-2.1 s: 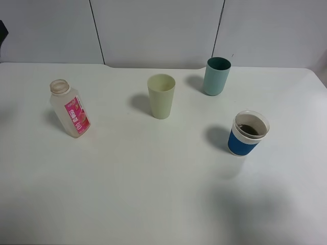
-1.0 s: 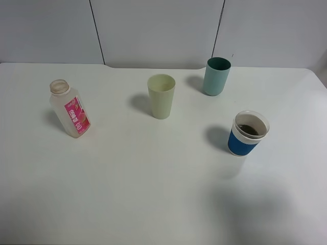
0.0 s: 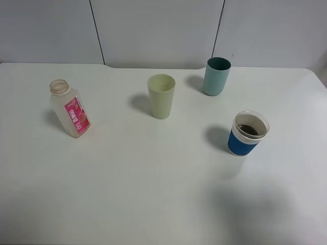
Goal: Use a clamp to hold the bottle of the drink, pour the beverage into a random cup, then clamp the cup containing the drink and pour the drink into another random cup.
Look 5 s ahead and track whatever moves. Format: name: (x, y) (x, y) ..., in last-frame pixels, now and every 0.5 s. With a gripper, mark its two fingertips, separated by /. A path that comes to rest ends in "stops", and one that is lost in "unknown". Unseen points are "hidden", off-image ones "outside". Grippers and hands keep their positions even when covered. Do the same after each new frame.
right gripper: outside outside outside outside outside outside outside (299, 68)/(300, 62) (259, 71)/(259, 65) (246, 95)/(247, 90) (243, 110)/(245, 105)

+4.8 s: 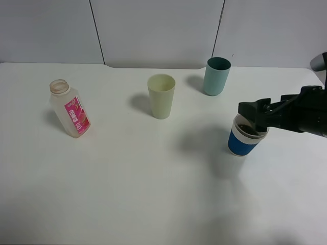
right gripper: (239, 110)/(240, 105) (250, 110)/(251, 105) (249, 124)/(250, 118) (243, 137)/(244, 132) (244, 143)/(245, 138) (248, 150)/(250, 145) (253, 157)/(254, 152) (245, 156)/(255, 150) (231, 152)/(254, 144) (227, 154)/(255, 147) (226, 154)/(255, 146)

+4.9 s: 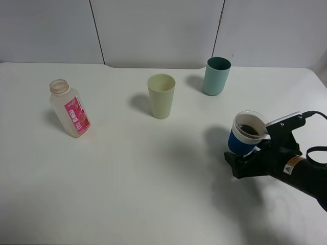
clear cup with blue sleeve: (247, 134) (247, 134) (247, 134) (246, 133) (246, 133) (250, 121) (260, 91) (265, 58) (296, 39) (300, 47) (286, 46)
right gripper: (226, 155)/(255, 147) (226, 151)/(255, 142) (228, 152)/(255, 139) (228, 147)/(255, 135) (228, 145)/(254, 133) (232, 132)/(256, 121) (240, 102)/(263, 93) (245, 67)/(266, 59) (276, 47)/(294, 39) (280, 54)/(297, 45) (268, 50)/(285, 43)

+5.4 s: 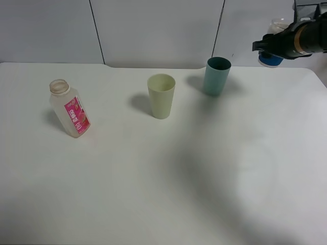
clear cup with blue sleeve: (275, 43) (258, 36) (251, 38) (245, 40) (240, 42) (238, 41) (237, 40) stops
right gripper: (258, 46)/(275, 41) (242, 43)/(259, 38) (236, 46)/(253, 39) (231, 49)/(247, 41) (228, 51)/(243, 42) (230, 52)/(242, 39) (233, 54)/(240, 37) (236, 53)/(240, 34) (239, 53)/(239, 32) stops

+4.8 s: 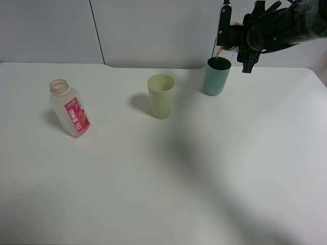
clear cup with blue sleeve: (238, 38) (238, 38) (238, 38) (236, 39) (234, 39) (233, 39) (233, 38) (234, 36) (237, 28) (240, 19) (220, 17)
right gripper: (240, 53)/(239, 31) (241, 53)/(239, 31) (241, 53)/(239, 31) (240, 53)/(237, 31) (240, 52)/(235, 31) (241, 51)/(233, 30) (243, 49)/(231, 29) (246, 47)/(232, 28) (238, 38)/(236, 23) (229, 29)/(240, 19) (205, 27)/(224, 19)

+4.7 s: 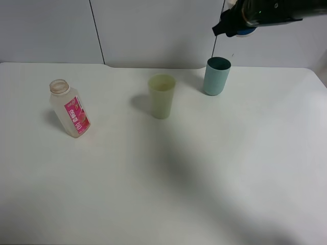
clear cup with blue sleeve: (241, 15) (204, 19) (191, 41) (209, 65) (213, 85) (211, 97) (215, 103) (216, 107) (216, 109) stops
right gripper: (225, 26)/(242, 17) (190, 28)/(209, 21) (175, 54)/(195, 46) (189, 80)/(211, 71) (195, 98)/(217, 88) (194, 107)/(216, 98) (198, 112)/(220, 104) (201, 117)/(222, 107) (202, 119)/(223, 108) (202, 120)/(223, 108) (199, 126)/(225, 113)

